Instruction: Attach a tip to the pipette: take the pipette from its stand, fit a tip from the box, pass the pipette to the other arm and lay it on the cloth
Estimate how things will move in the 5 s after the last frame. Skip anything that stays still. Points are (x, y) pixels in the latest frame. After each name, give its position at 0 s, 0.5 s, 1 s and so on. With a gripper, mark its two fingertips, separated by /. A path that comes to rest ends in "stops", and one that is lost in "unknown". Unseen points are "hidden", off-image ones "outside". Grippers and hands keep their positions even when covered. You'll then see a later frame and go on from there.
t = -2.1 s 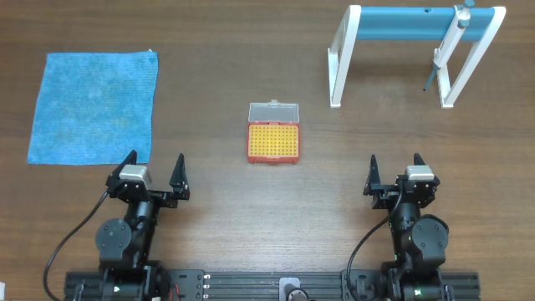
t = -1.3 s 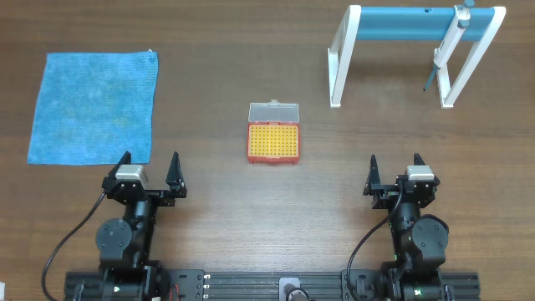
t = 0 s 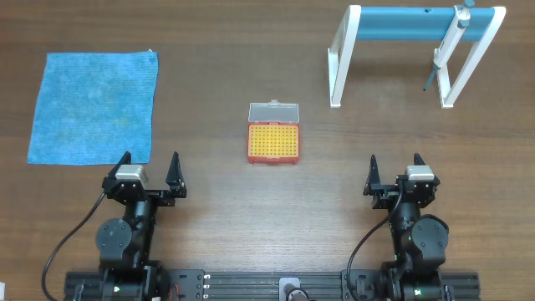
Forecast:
white and blue pipette: (450, 42) (450, 42) (450, 42) (450, 42) (450, 42) (450, 42) (450, 42) (450, 42) (458, 38) (364, 53) (284, 78)
robot's right gripper: (374, 157)/(414, 156) (374, 157)/(414, 156) (387, 143)/(428, 146) (421, 89)/(465, 88) (436, 70)/(476, 67) (430, 54)/(467, 52) (432, 46)/(457, 45) (441, 46)/(448, 45) (443, 45)/(448, 44) (370, 30)/(375, 26) (250, 105)/(251, 100)

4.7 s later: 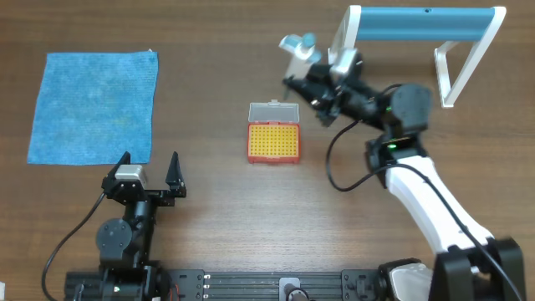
white and blue pipette: (298, 64) (274, 87) (260, 100) (260, 102) (261, 104) (261, 104) (261, 88) (254, 69) (248, 57) (248, 56) (244, 72)
yellow pipette tip: (268, 135) (268, 135) (268, 135) (268, 135) (268, 135) (268, 135) (266, 122) (260, 113) (256, 109) (256, 109) (249, 128)
robot's left gripper: (123, 154)/(166, 153) (123, 154)/(166, 153) (123, 154)/(166, 153) (123, 154)/(166, 153) (123, 154)/(166, 153) (123, 154)/(166, 153) (123, 154)/(166, 153) (123, 154)/(166, 153) (123, 154)/(166, 153) (108, 138)/(153, 134) (171, 25)/(205, 60)
robot's right gripper: (288, 74)/(290, 69) (250, 108)/(251, 103) (256, 108)/(258, 104) (257, 111)/(259, 107) (258, 112)/(259, 108) (258, 113)/(259, 109) (259, 102)/(260, 97) (244, 72)/(246, 67) (244, 72)/(246, 67) (244, 71)/(246, 67) (238, 88)/(238, 83)

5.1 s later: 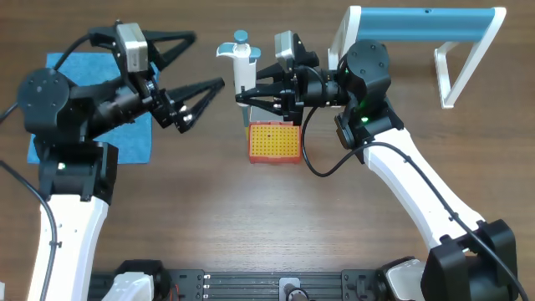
white and blue pipette: (243, 76) (234, 83) (224, 91) (222, 95) (207, 95) (172, 90) (142, 89) (111, 87) (101, 99) (119, 83) (130, 95)
yellow pipette tip: (247, 133) (239, 143) (231, 153) (230, 159) (219, 164) (203, 167) hidden hidden hidden (116, 145) (125, 152)
robot's left gripper: (183, 33)/(210, 72) (205, 64)/(213, 101) (225, 78)/(226, 115) (223, 74)/(224, 90) (224, 78)/(224, 87) (156, 80)/(160, 79) (114, 123)/(122, 121) (96, 73)/(103, 72) (91, 90)/(98, 89) (109, 75)/(115, 74) (120, 85)/(126, 85)
robot's right gripper: (238, 93)/(238, 88) (219, 115)/(218, 109) (218, 111)/(217, 106) (217, 114)/(217, 109) (224, 122)/(221, 88) (261, 92)/(265, 69) (342, 43)/(384, 34) (435, 127)/(490, 130) (406, 144)/(461, 149) (379, 129)/(425, 133) (370, 135)/(414, 137)

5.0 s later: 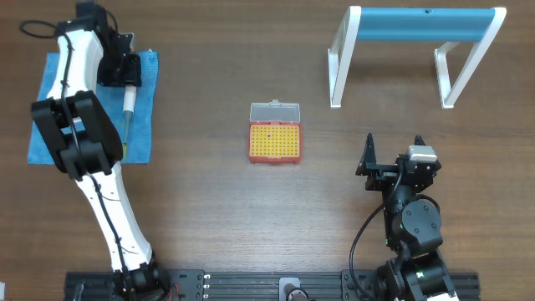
robot's left gripper: (120, 85)/(126, 85) (107, 90)/(137, 89) (58, 20)/(106, 20) (109, 16)/(175, 45) (55, 66)/(143, 99) outside outside/(40, 158) (23, 140)/(98, 134) (91, 137)/(145, 137) (119, 151)/(163, 149) (124, 154)/(167, 153)
robot's right gripper: (370, 135)/(414, 137) (370, 135)/(414, 137) (365, 147)/(410, 149) (365, 187)/(407, 187) (373, 184)/(417, 187) stops

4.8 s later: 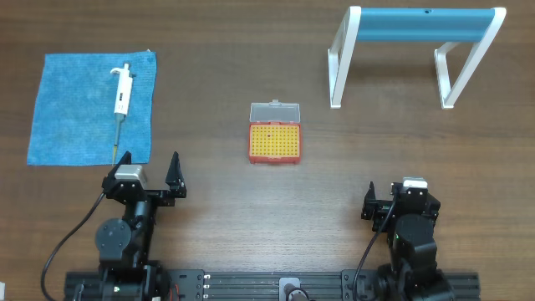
robot's right gripper: (373, 184)/(417, 187) (373, 184)/(417, 187) (376, 184)/(419, 188) (381, 153)/(426, 156) (368, 156)/(413, 152) (373, 155)/(418, 154) stops

